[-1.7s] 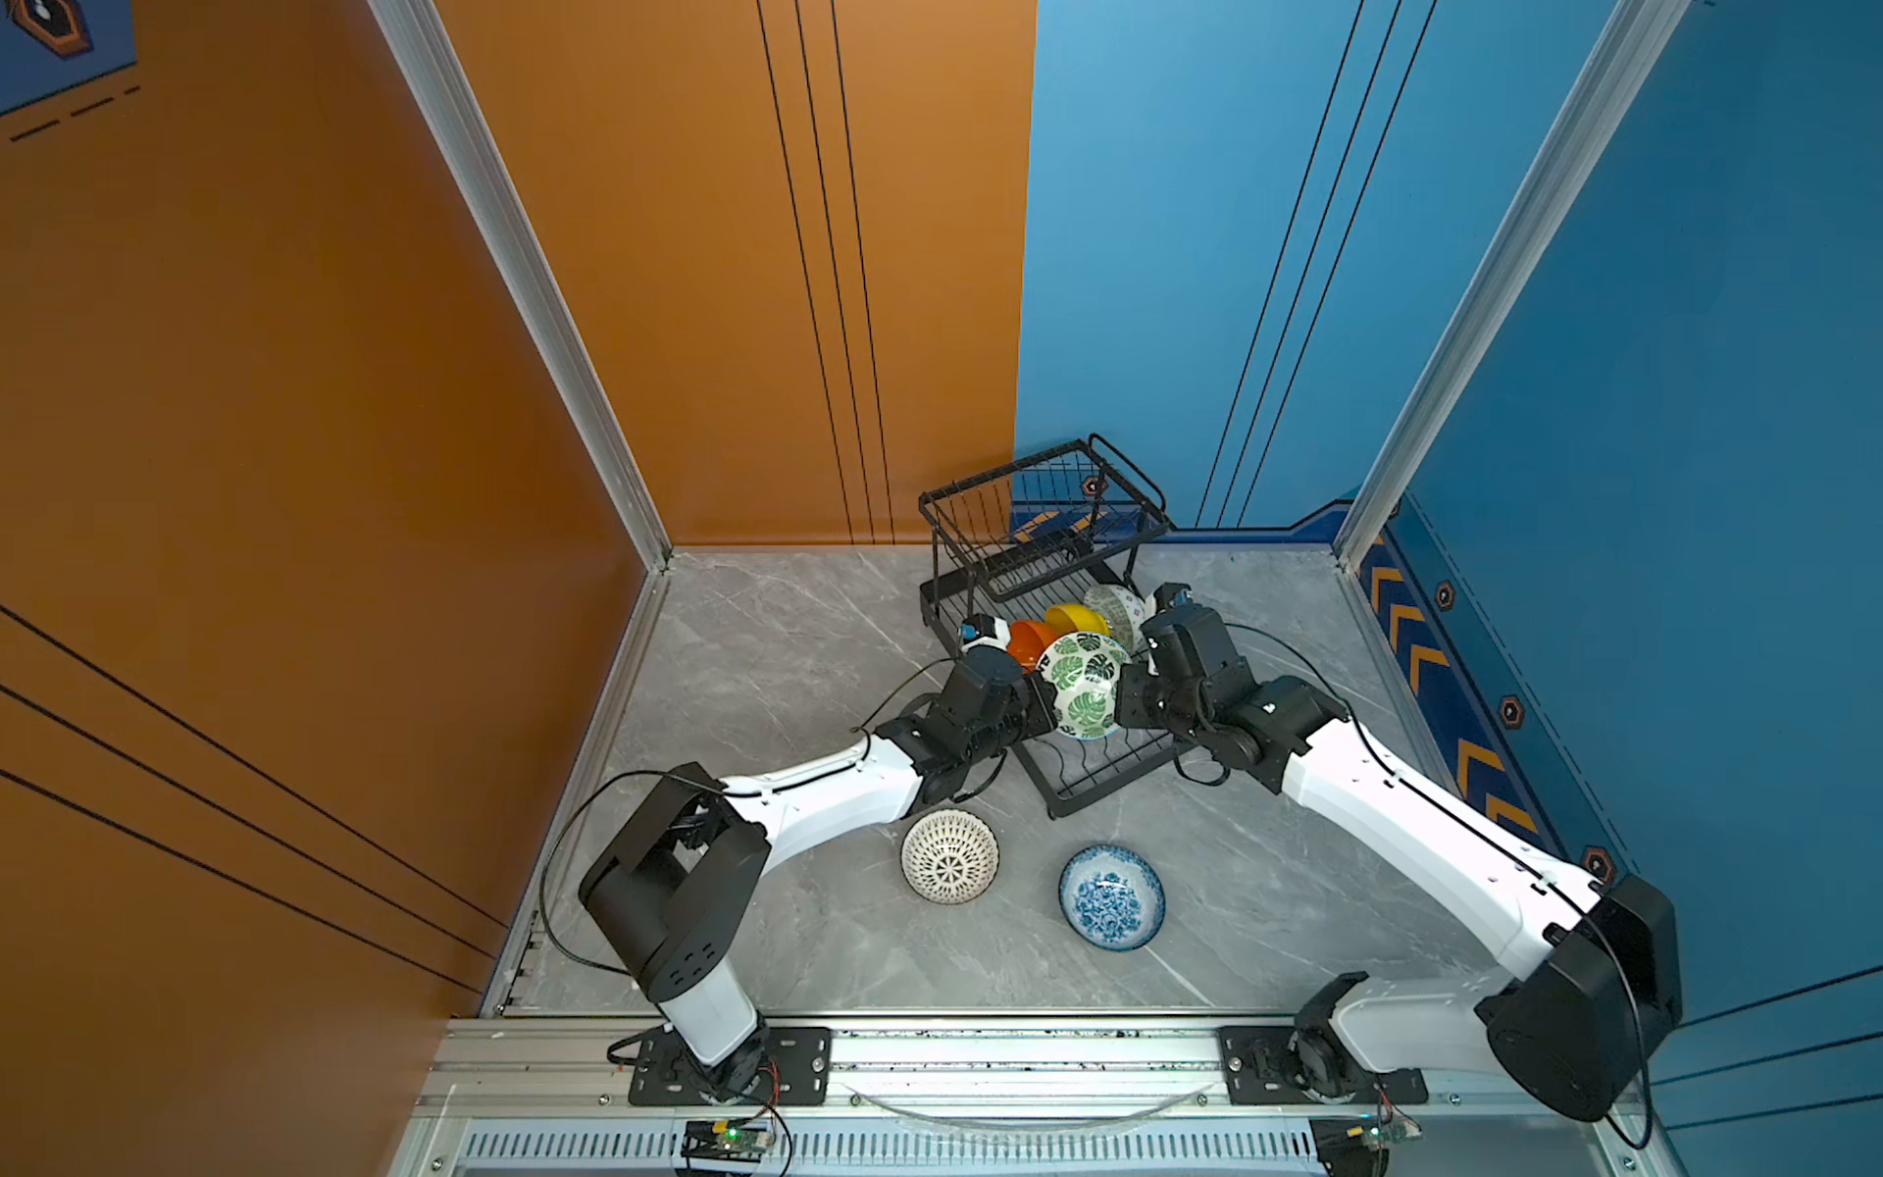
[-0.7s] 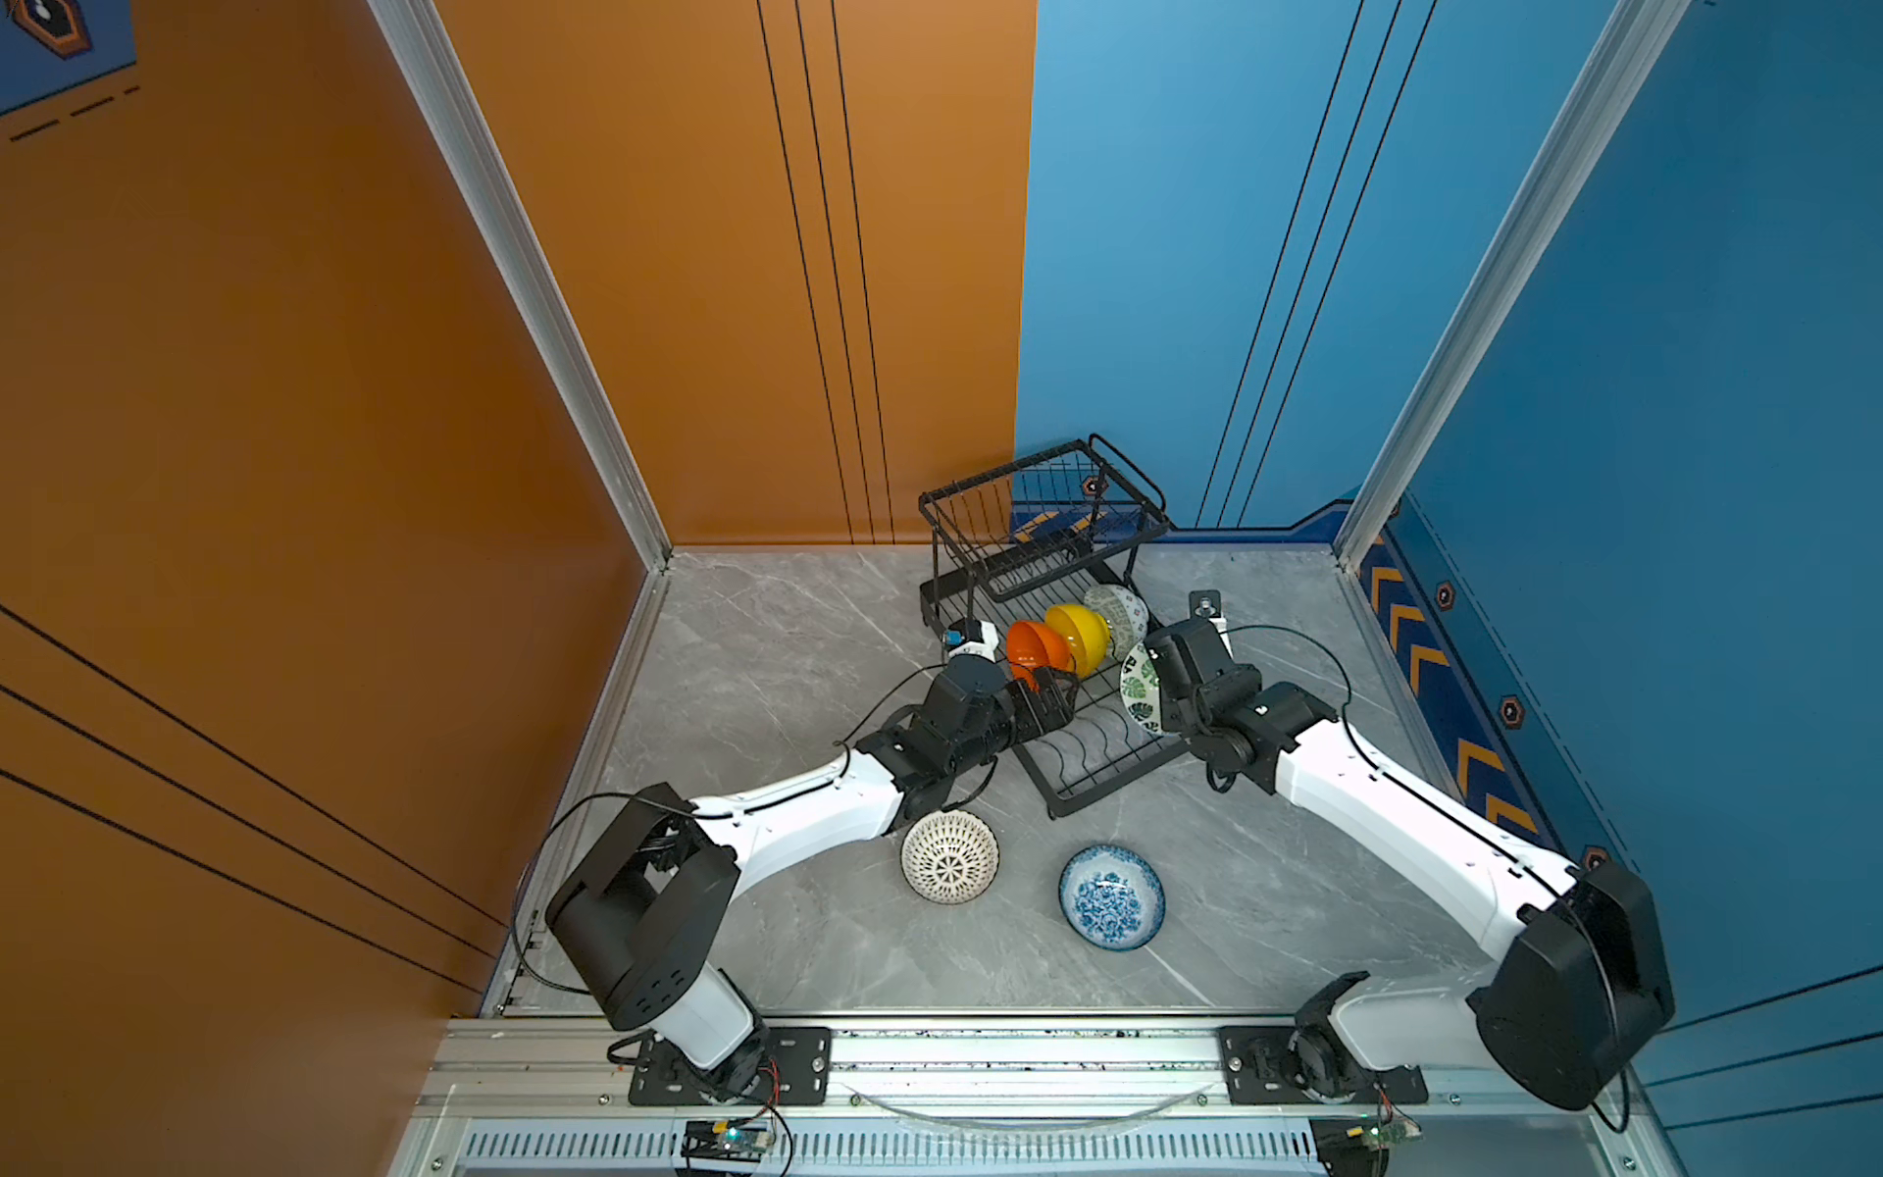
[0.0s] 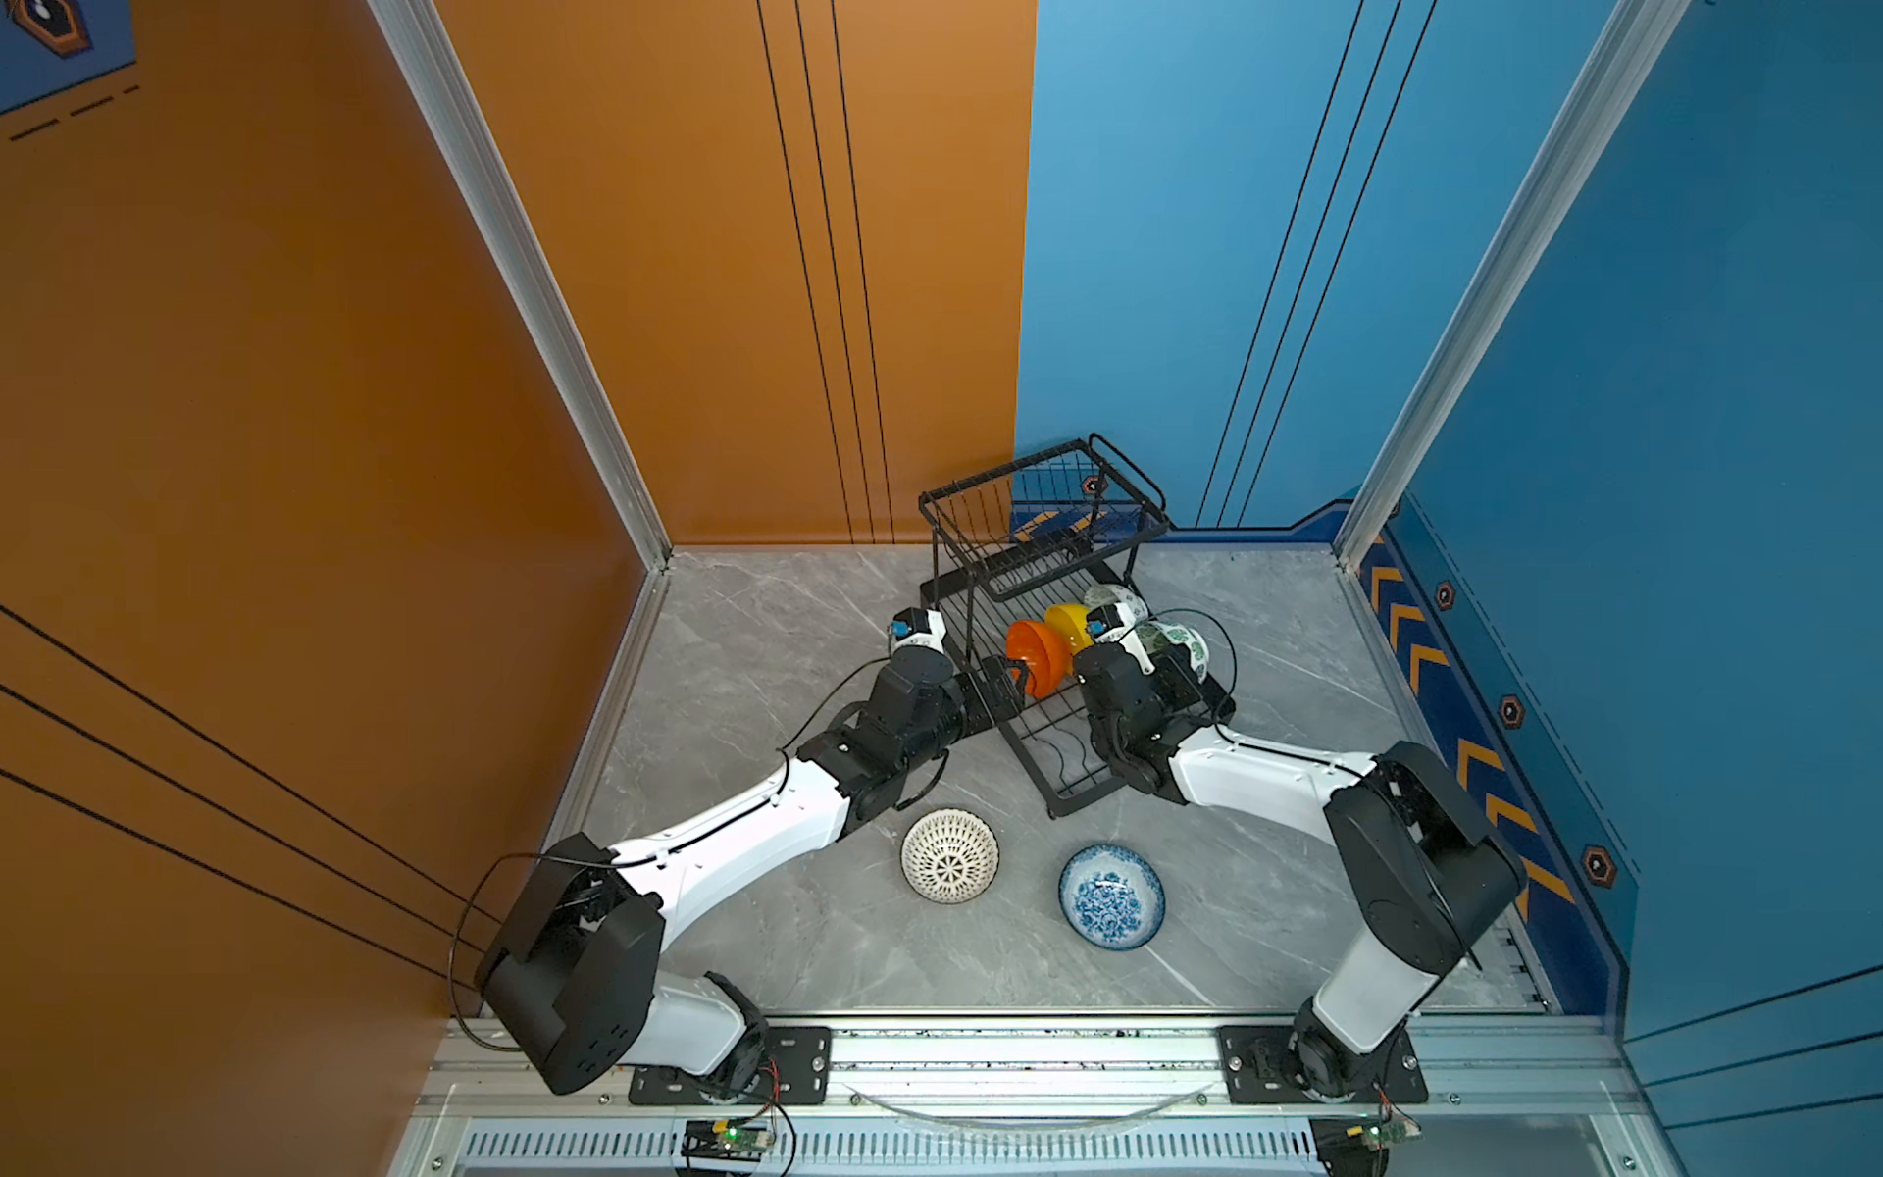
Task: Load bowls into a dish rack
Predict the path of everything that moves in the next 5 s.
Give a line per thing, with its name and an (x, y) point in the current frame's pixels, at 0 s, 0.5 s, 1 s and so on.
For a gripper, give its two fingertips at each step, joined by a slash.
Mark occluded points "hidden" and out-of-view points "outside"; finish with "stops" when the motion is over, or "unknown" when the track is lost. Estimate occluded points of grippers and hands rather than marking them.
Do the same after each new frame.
robot's right gripper: (1183, 649)/(1185, 648) (1175, 648)/(1176, 647) (1185, 667)/(1187, 666) (1187, 672)/(1189, 671) (1183, 679)/(1184, 679) (1185, 685)/(1187, 684) stops

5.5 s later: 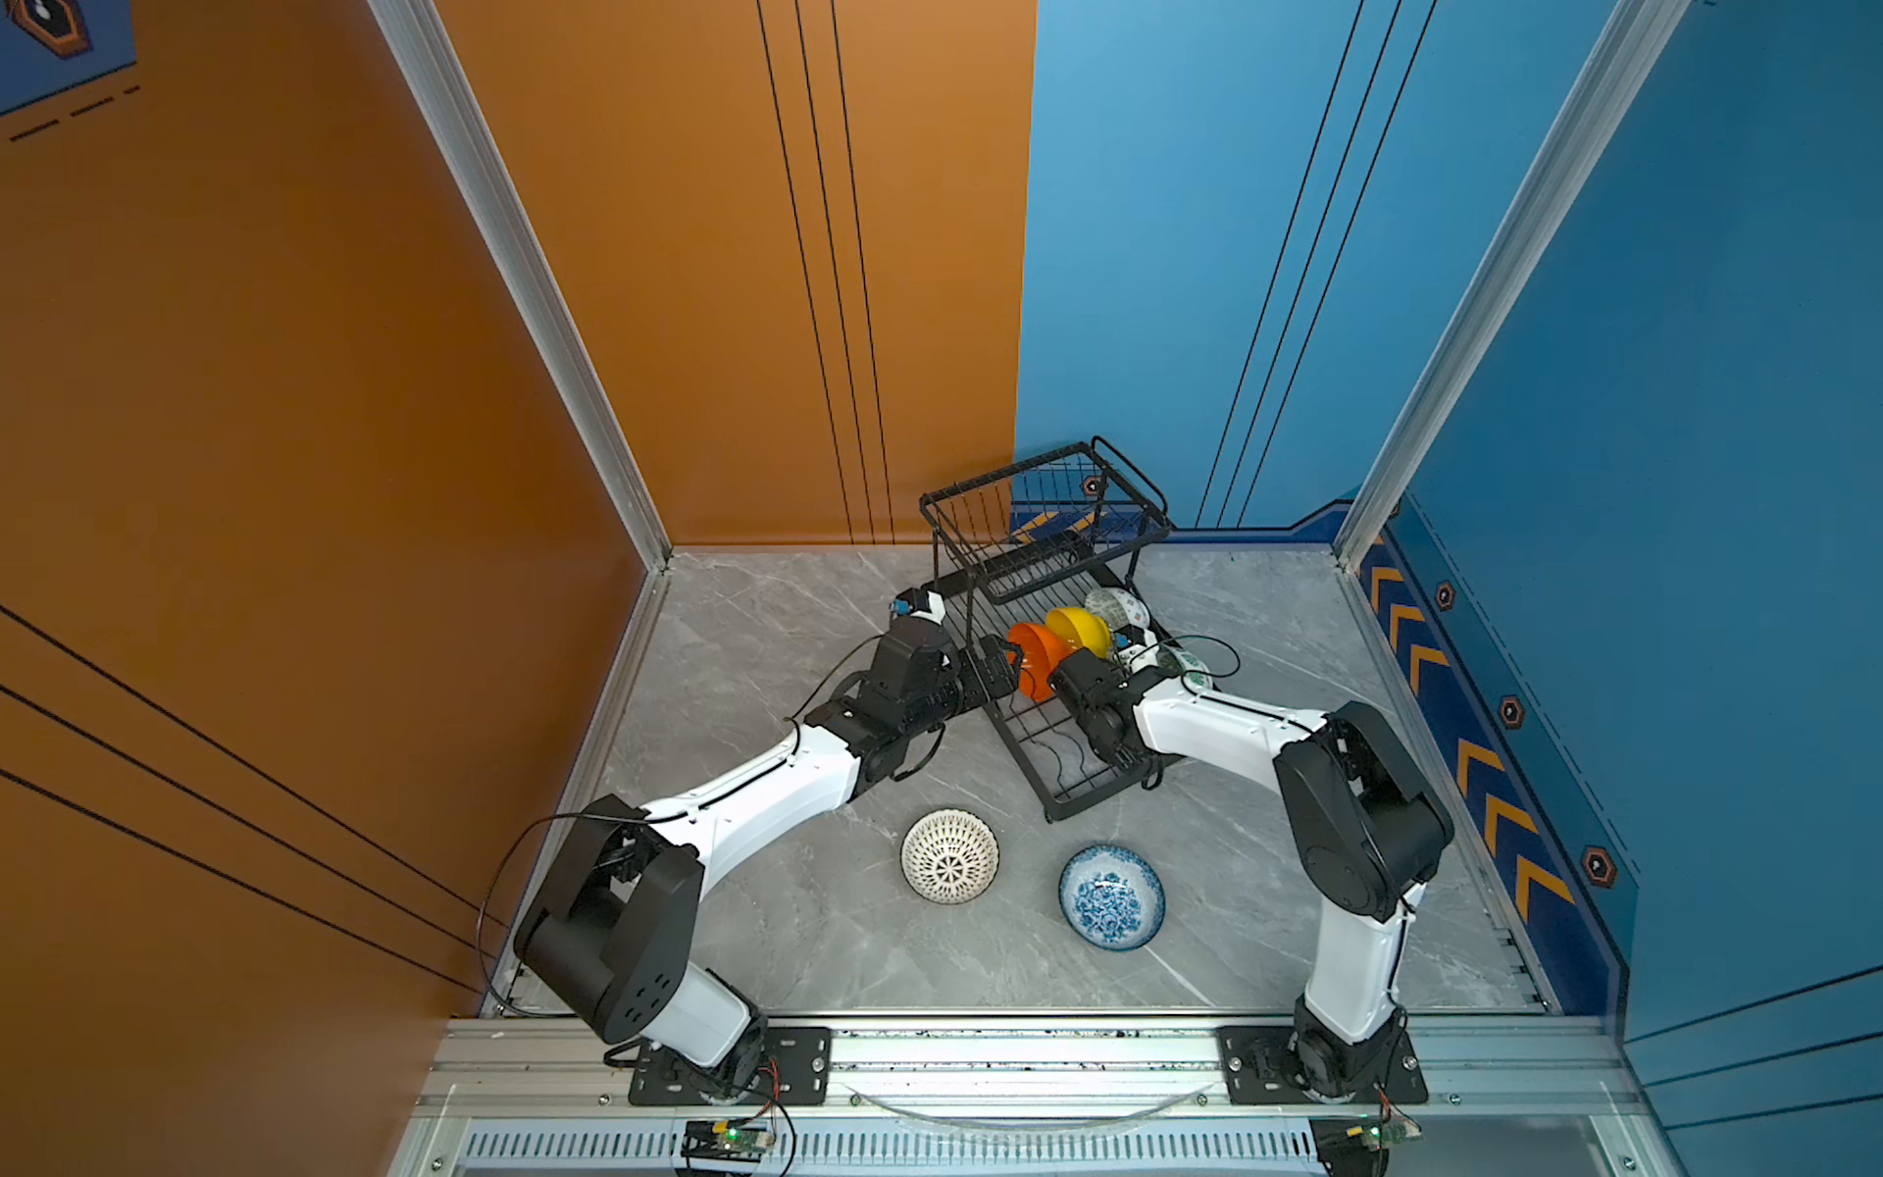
robot's left gripper: (963, 675)/(1020, 651) (964, 675)/(1021, 651) (965, 678)/(1022, 655) (953, 683)/(1014, 660) (935, 736)/(1000, 716) (915, 770)/(981, 751) stops
robot's right gripper: (1190, 703)/(1200, 699) (1190, 708)/(1212, 699) (1185, 683)/(1255, 667) (1226, 651)/(1314, 653) (1208, 672)/(1293, 674) (1187, 684)/(1262, 695) (1160, 663)/(1229, 677) (1134, 669)/(1203, 678) (1119, 670)/(1189, 675) (1143, 674)/(1197, 675) (1179, 667)/(1191, 666)

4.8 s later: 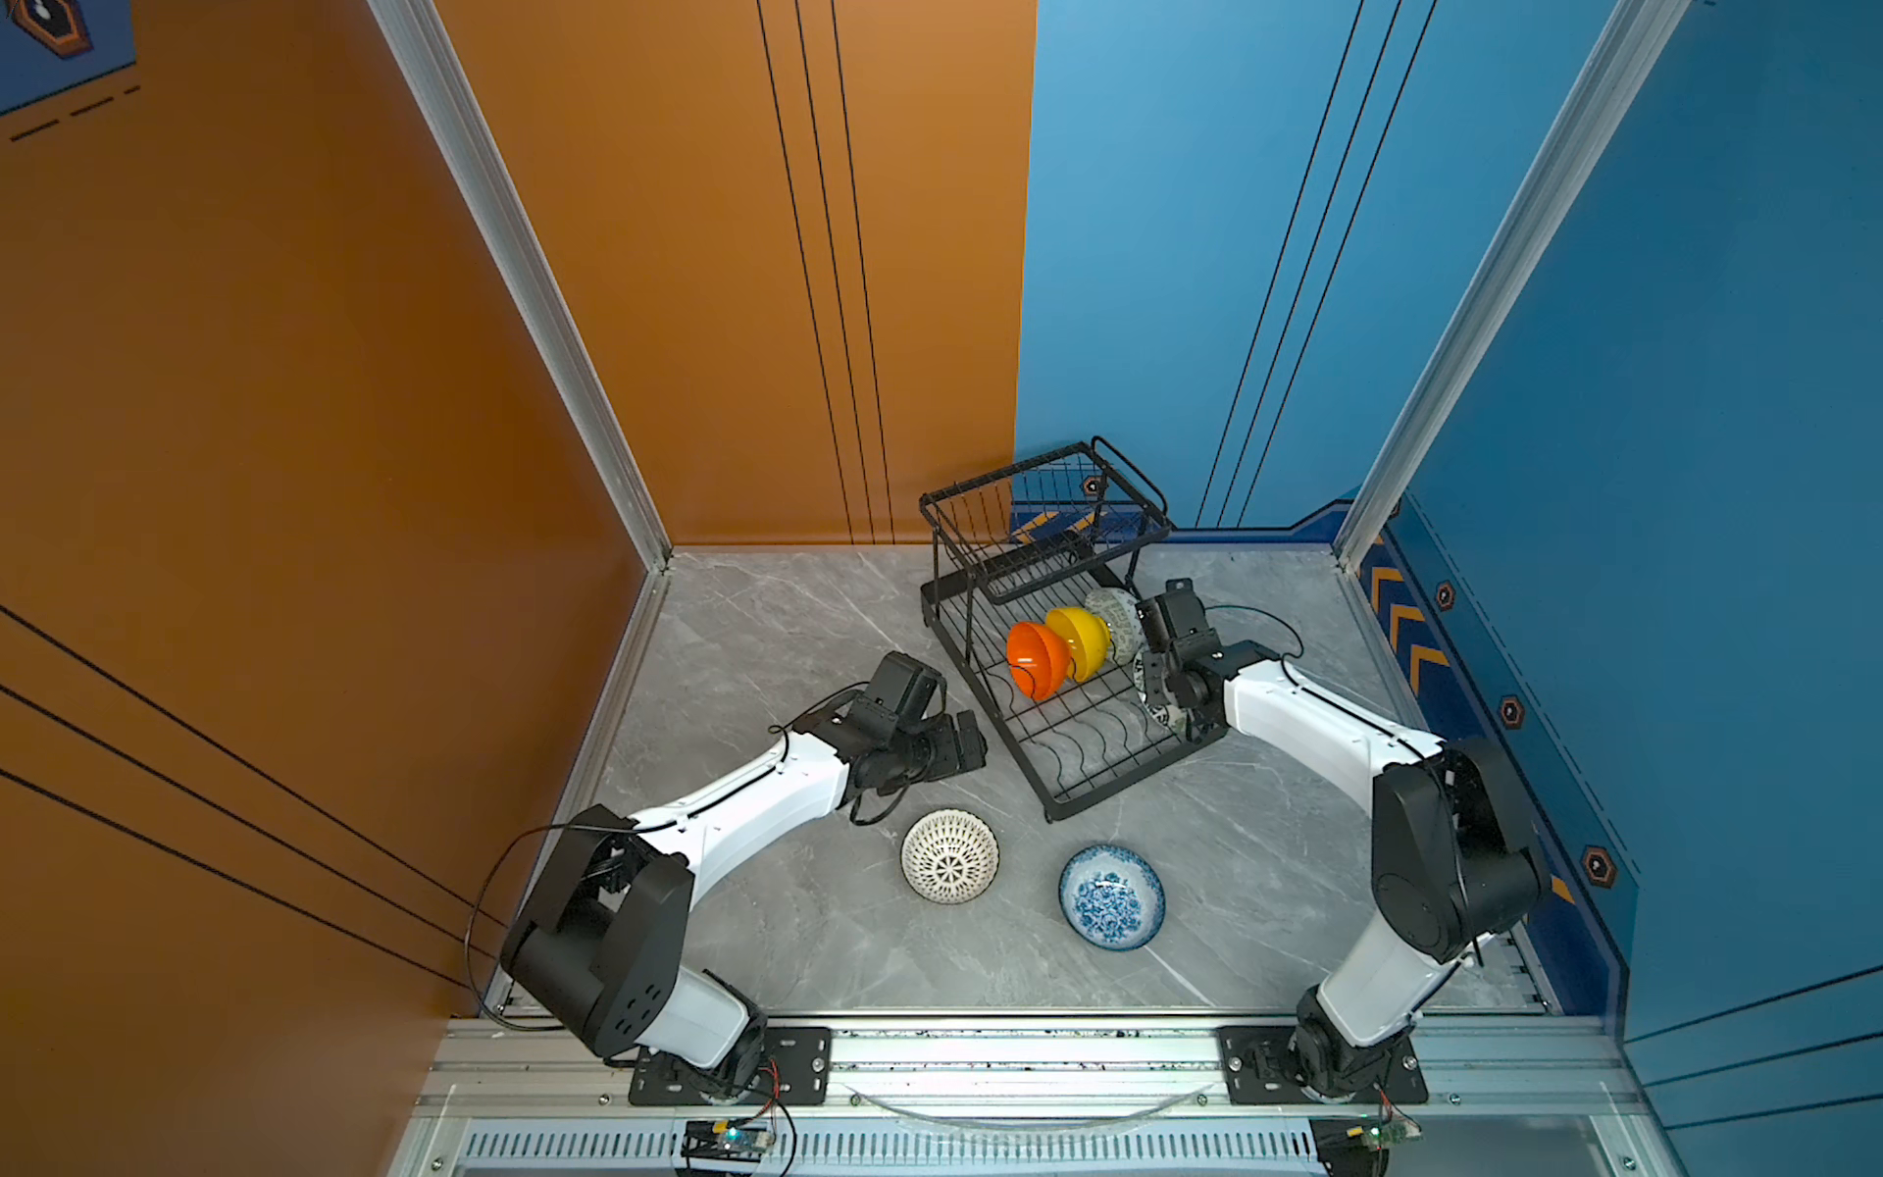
white lattice-patterned bowl: (947, 856) (947, 856) (947, 856) (947, 856) (946, 856) (942, 853) (938, 844) (936, 812) (924, 727) (956, 697) (969, 688)
robot's left gripper: (919, 766)/(984, 746) (920, 766)/(985, 746) (919, 765)/(984, 745) (917, 765)/(981, 744) (891, 784)/(958, 765) (882, 859)/(918, 854) (903, 854)/(906, 853) (893, 821)/(898, 820) (886, 744)/(890, 742) (918, 714)/(921, 712) (933, 702)/(937, 701)
robot's right gripper: (1170, 671)/(1197, 669) (1187, 672)/(1190, 671) (1182, 678)/(1195, 673) (1167, 684)/(1203, 671) (1159, 654)/(1238, 641) (1141, 653)/(1222, 644) (1127, 666)/(1207, 657) (1099, 677)/(1176, 668) (1050, 655)/(1125, 650) (997, 675)/(1049, 671) (1000, 682)/(1040, 677)

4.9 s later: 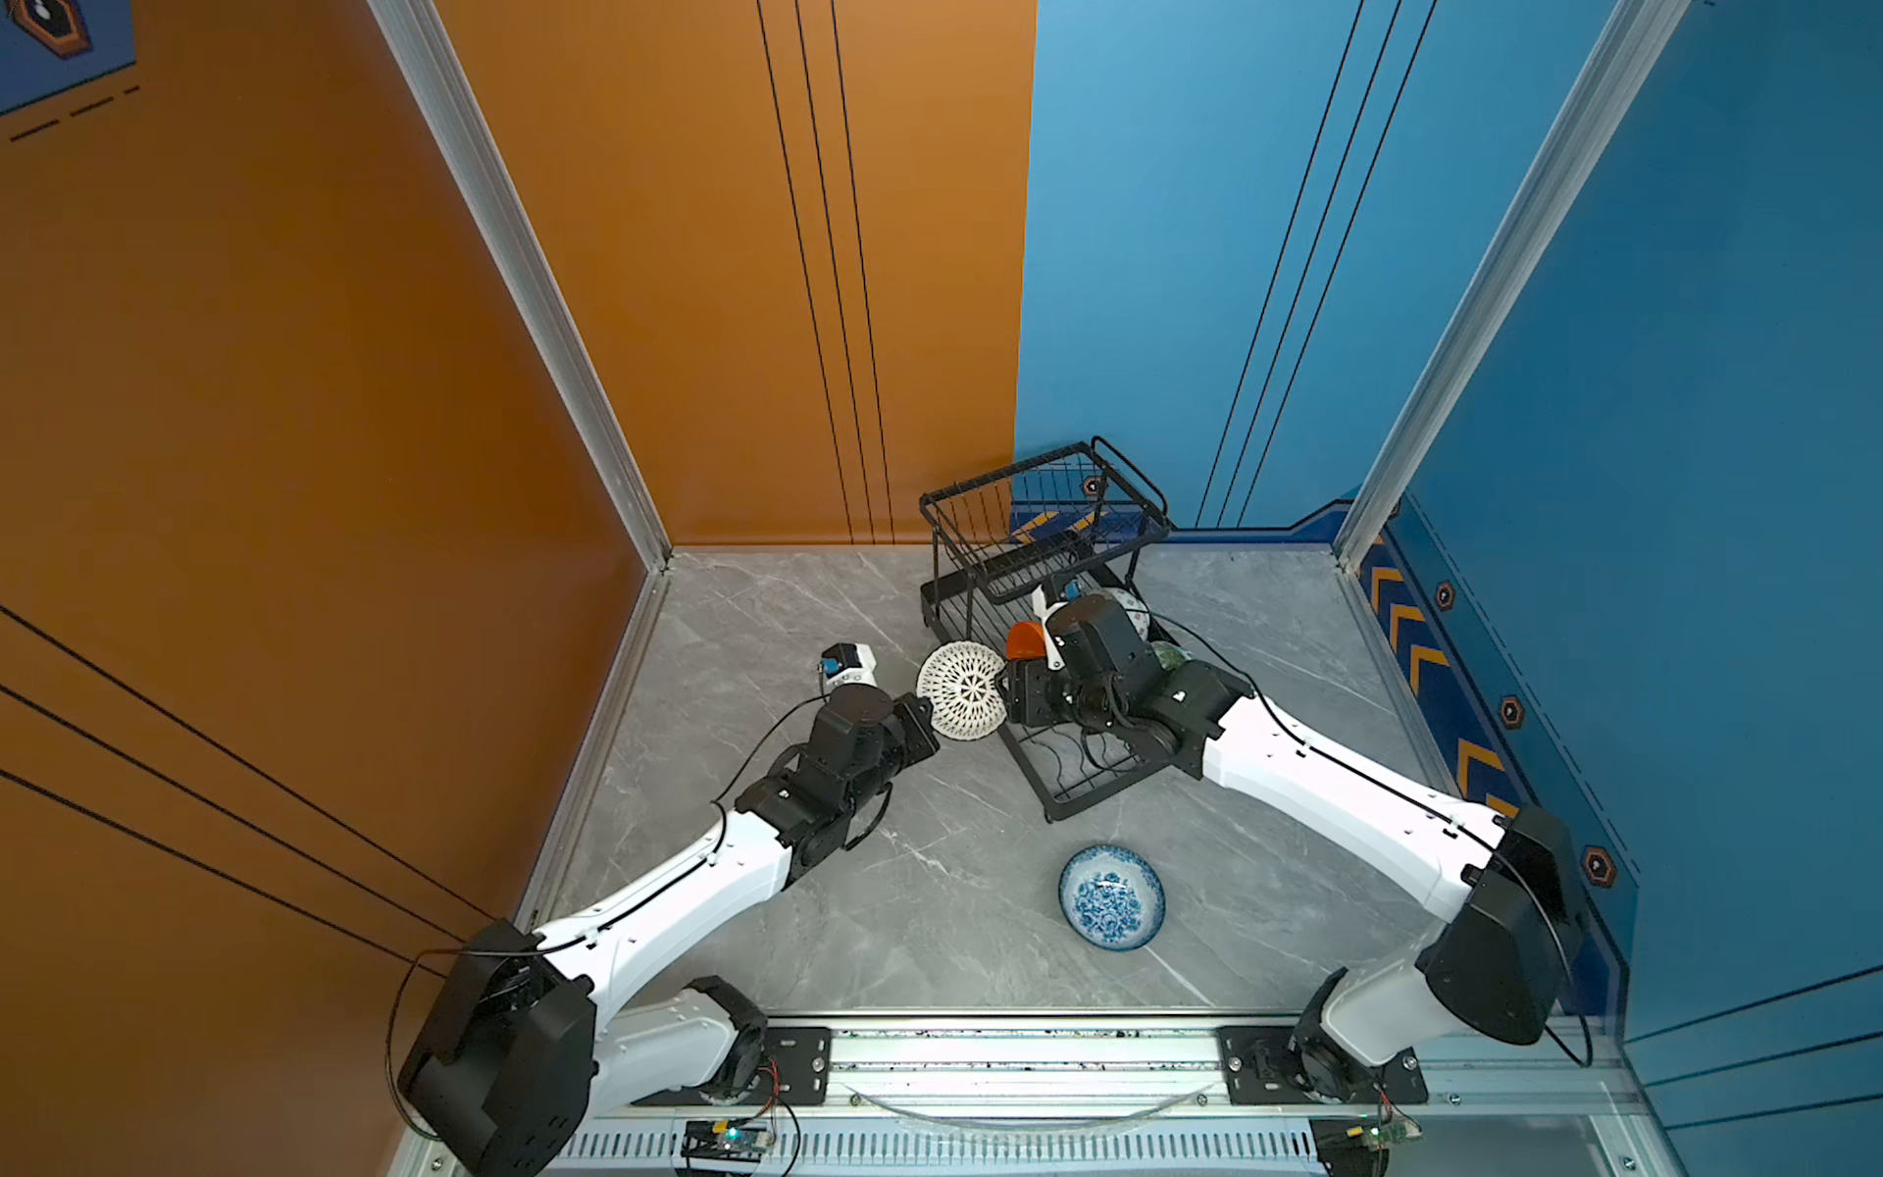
white lattice-patterned bowl: (965, 689) (986, 686) (1012, 683) (1103, 674) hidden hidden hidden hidden hidden hidden hidden
robot's left gripper: (928, 706)/(931, 704) (948, 703)/(951, 701) (943, 698)/(989, 676) (944, 701)/(998, 674) stops
robot's right gripper: (997, 681)/(1044, 676) (1015, 682)/(1025, 681) (1052, 673)/(1057, 673) (1166, 666)/(1170, 666) (1177, 680)/(1181, 679) (1168, 672)/(1171, 671) (1157, 675)/(1159, 674) (1152, 685)/(1155, 683) (1156, 689)/(1163, 684) (1159, 694)/(1172, 685) (1158, 686)/(1187, 669)

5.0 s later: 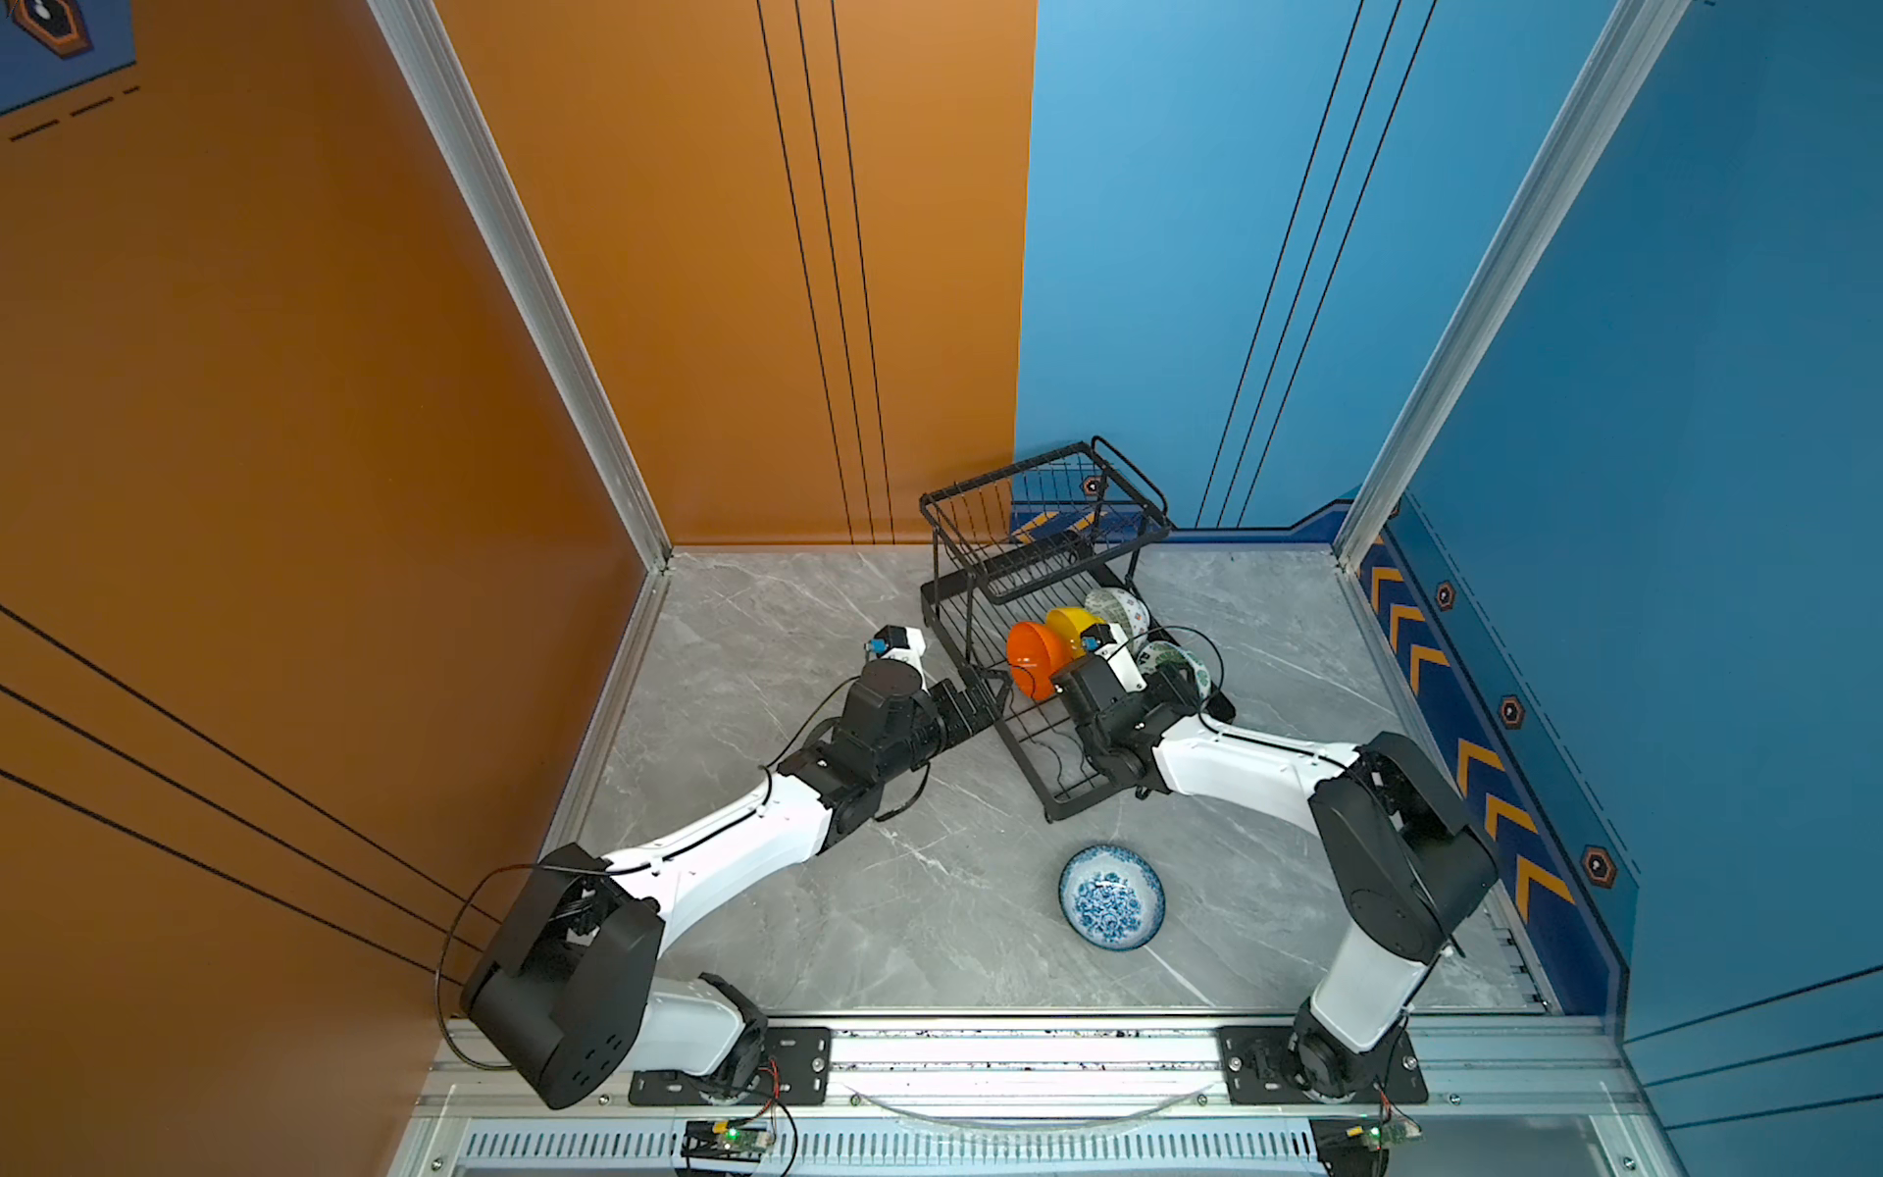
blue floral bowl: (1112, 897) (1112, 897) (1112, 897) (1112, 897) (1111, 897) (1105, 893) (1108, 887) (1089, 860) (1065, 747) (1062, 674) (1070, 670)
robot's left gripper: (961, 708)/(1009, 679) (964, 742)/(1021, 720) (971, 751)/(1035, 737) (1019, 845)/(1065, 864) (1038, 864)/(1072, 880) (1054, 867)/(1066, 872) (1065, 863)/(1069, 864) (1036, 842)/(1039, 843) (1032, 761)/(1034, 761) (1022, 674)/(1024, 673) (1035, 681)/(1037, 680)
robot's right gripper: (1157, 685)/(1189, 667) (1159, 656)/(1235, 636) (1167, 666)/(1245, 651) (1214, 653)/(1300, 660) (1208, 665)/(1293, 672) (1210, 672)/(1294, 680) (1212, 675)/(1296, 683) (1209, 670)/(1293, 680) (1192, 629)/(1275, 642) (1124, 619)/(1189, 624) (1098, 663)/(1142, 666)

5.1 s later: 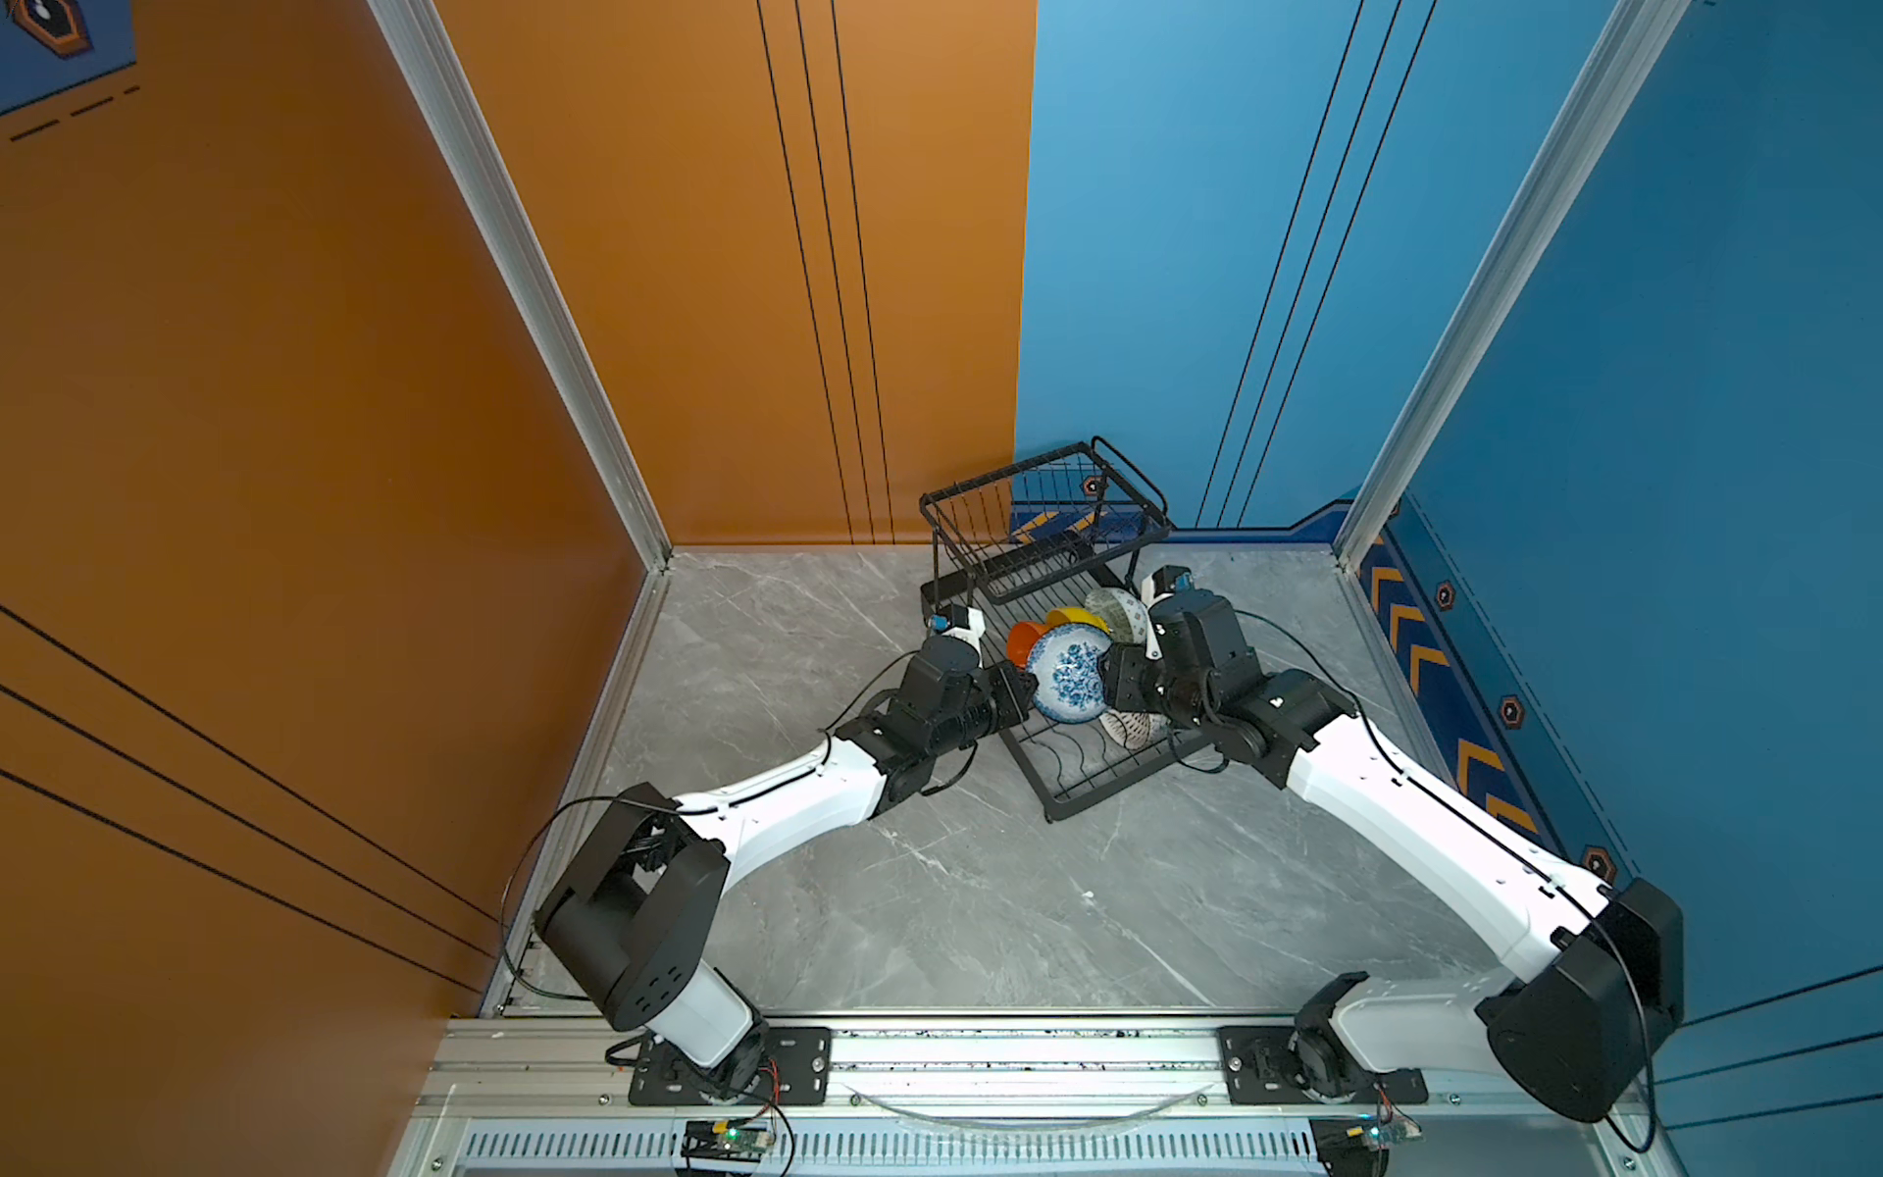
blue floral bowl: (1071, 671) (1077, 674) (1083, 680) hidden hidden hidden (1100, 710) (1094, 715) stops
robot's left gripper: (1035, 682)/(1038, 681) (1037, 683)/(1039, 682) (1031, 681)/(1061, 670) (1003, 704)/(1057, 683) (944, 732)/(998, 706) stops
robot's right gripper: (1099, 662)/(1139, 665) (1117, 668)/(1123, 668) (1122, 672)/(1126, 672) (1138, 672)/(1142, 671) (1126, 694)/(1129, 693) (1124, 687)/(1127, 685) (1116, 694)/(1118, 692) (1108, 696)/(1109, 694) stops

